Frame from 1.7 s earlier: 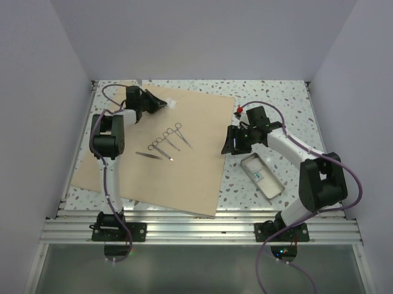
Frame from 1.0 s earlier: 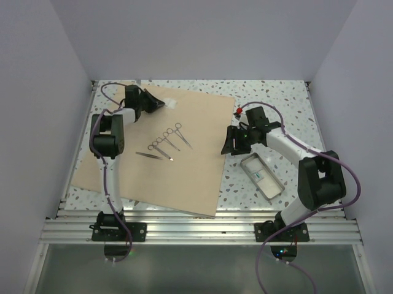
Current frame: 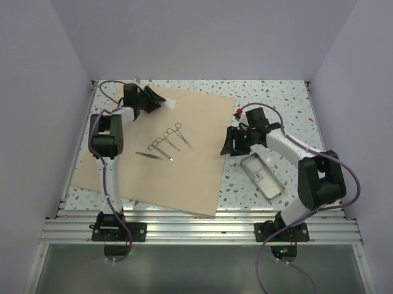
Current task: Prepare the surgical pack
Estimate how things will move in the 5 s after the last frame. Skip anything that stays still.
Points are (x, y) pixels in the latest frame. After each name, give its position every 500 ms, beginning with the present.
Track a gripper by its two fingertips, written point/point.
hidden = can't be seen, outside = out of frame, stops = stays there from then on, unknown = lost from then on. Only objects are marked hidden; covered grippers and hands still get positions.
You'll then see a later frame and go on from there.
white gauze pad: (171, 104) (171, 104) (171, 102) (174, 111) (178, 151) (178, 168) (180, 174) (192, 171) (231, 159) (262, 160) (260, 167)
robot's left gripper: (160, 105)/(165, 100) (165, 104)/(168, 100) (167, 101)/(167, 101) (167, 106)/(167, 106) (174, 147)/(174, 147) (174, 167)/(174, 167) (176, 170)/(176, 170) (171, 156)/(178, 159) (158, 157)/(169, 159) (161, 158)/(171, 161) (162, 159)/(172, 162)
robot's right gripper: (221, 153)/(230, 154) (221, 153)/(230, 154) (221, 153)/(230, 154) (217, 147)/(227, 148) (203, 155)/(208, 150) (188, 171)/(189, 164) (178, 176)/(179, 171) (182, 177)/(182, 177) (239, 154)/(239, 154) (256, 173)/(256, 173) (257, 168)/(257, 169)

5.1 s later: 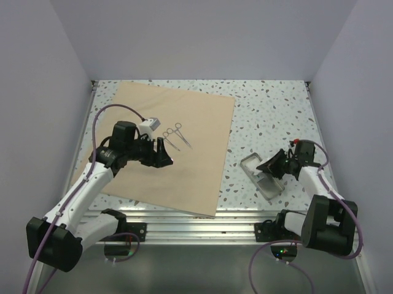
white gauze pad: (260, 167) (261, 175) (263, 178) stops
steel tweezers: hidden hidden hidden hidden hidden (149, 156) (149, 156) (149, 156) (152, 159) (157, 163) (168, 167)
robot's left gripper: (162, 159)/(172, 162) (163, 160)/(173, 163) (163, 161)/(174, 163) (164, 161)/(174, 163) (160, 159)/(172, 160) (144, 156)/(157, 150) (144, 150)/(154, 141) (144, 163)/(152, 155) (148, 159)/(149, 158) (157, 159)/(157, 159) (169, 167)/(169, 167)
robot's right gripper: (257, 168)/(257, 168) (257, 174)/(257, 174) (257, 176)/(260, 180) (263, 171)/(272, 181) (256, 167)/(267, 175) (235, 157)/(253, 164) (235, 159)/(252, 163) (235, 161)/(253, 165) (235, 161)/(252, 165) (204, 154)/(218, 154) (167, 154)/(179, 155)

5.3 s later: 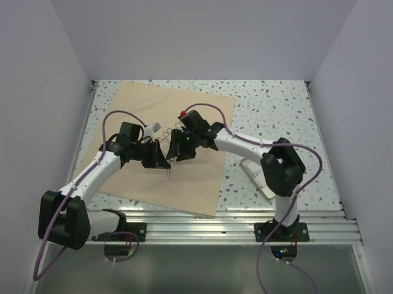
steel tweezers: (169, 166) (177, 166) (237, 149) (253, 152) (256, 161) (260, 169) stops
steel scissors: (160, 151) hidden (160, 151) (160, 151) (160, 151) (160, 151) (160, 151) (161, 151) (163, 153) (166, 154) (172, 156)
robot's left gripper: (169, 167)/(170, 166) (164, 165)/(175, 164) (160, 163)/(172, 163) (153, 161)/(165, 159) (150, 158)/(164, 154) (153, 152)/(163, 146) (155, 147)/(164, 141) (158, 154)/(164, 150) (159, 152)/(160, 152) (161, 151)/(162, 150) (175, 158)/(175, 158)
robot's right gripper: (167, 158)/(176, 160) (175, 161)/(175, 161) (243, 144)/(243, 144) (258, 163)/(259, 163) (255, 165)/(257, 164) (250, 155)/(259, 151) (241, 160)/(251, 155) (244, 164)/(254, 160) (243, 166)/(253, 162) (207, 151)/(216, 150) (176, 150)/(185, 152)

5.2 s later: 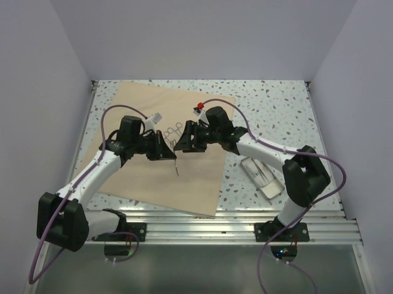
steel scissors: (174, 157) (180, 158) (201, 160) (248, 166) (258, 169) stops
robot's left gripper: (176, 157)/(176, 157) (178, 156)/(178, 155) (166, 151)/(176, 149) (161, 154)/(169, 152) (161, 155)/(169, 153) (157, 157)/(168, 153) (159, 145)/(168, 141) (165, 139)/(173, 135) (168, 148)/(177, 143) (171, 146)/(174, 145) (171, 147)/(171, 146)
robot's right gripper: (174, 149)/(182, 151) (169, 148)/(173, 148) (195, 152)/(195, 152) (255, 158)/(256, 158) (257, 161)/(257, 161) (253, 164)/(258, 160) (239, 149)/(251, 145) (237, 158)/(248, 155) (239, 158)/(251, 154) (241, 162)/(252, 159) (237, 163)/(253, 158)

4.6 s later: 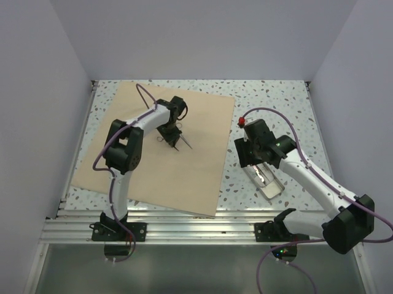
ring-handled forceps: (169, 142) (169, 142) (179, 146) (181, 151) (195, 153) (236, 153) (256, 166) (257, 169) (257, 170) (257, 172) (258, 174)
robot's left gripper: (172, 146)/(173, 145) (170, 147)/(171, 146) (178, 152)/(178, 152) (181, 156)/(181, 156) (183, 157)/(187, 157) (176, 156)/(183, 157) (177, 158)/(183, 158) (175, 158)/(182, 158) (173, 157)/(180, 157) (174, 159)/(181, 159) (174, 160)/(181, 160)
robot's right gripper: (241, 162)/(252, 159) (232, 162)/(252, 158) (197, 153)/(214, 157) (179, 148)/(191, 152) (185, 150)/(185, 150) (238, 152)/(238, 152) (261, 163)/(261, 163) (260, 162)/(262, 161) (259, 164)/(263, 161) (259, 169)/(264, 165) (258, 171)/(266, 167)

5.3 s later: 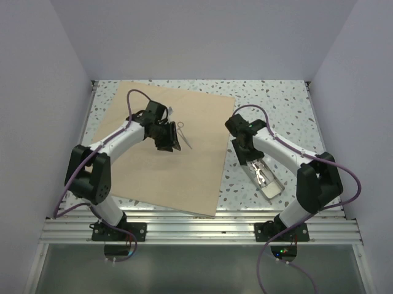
long ring-handled forceps: (182, 135) (182, 135) (182, 135) (181, 136) (183, 136) (188, 139) (190, 149) (190, 156) (190, 156) (191, 157) (194, 160)
robot's left gripper: (173, 150)/(180, 149) (175, 134)/(180, 133) (179, 138)/(185, 136) (179, 140)/(185, 138) (182, 139)/(182, 139) (187, 140)/(188, 139) (182, 152)/(184, 152) (185, 165)/(192, 165) (187, 162)/(191, 162) (189, 163)/(189, 163) (192, 161)/(192, 161)
robot's right gripper: (247, 164)/(257, 160) (238, 167)/(249, 164) (237, 171)/(249, 168) (238, 171)/(249, 168) (238, 172)/(250, 169) (217, 159)/(231, 159) (197, 147)/(211, 155) (211, 148)/(231, 152) (218, 154)/(238, 157) (211, 156)/(230, 160) (198, 151)/(213, 162)

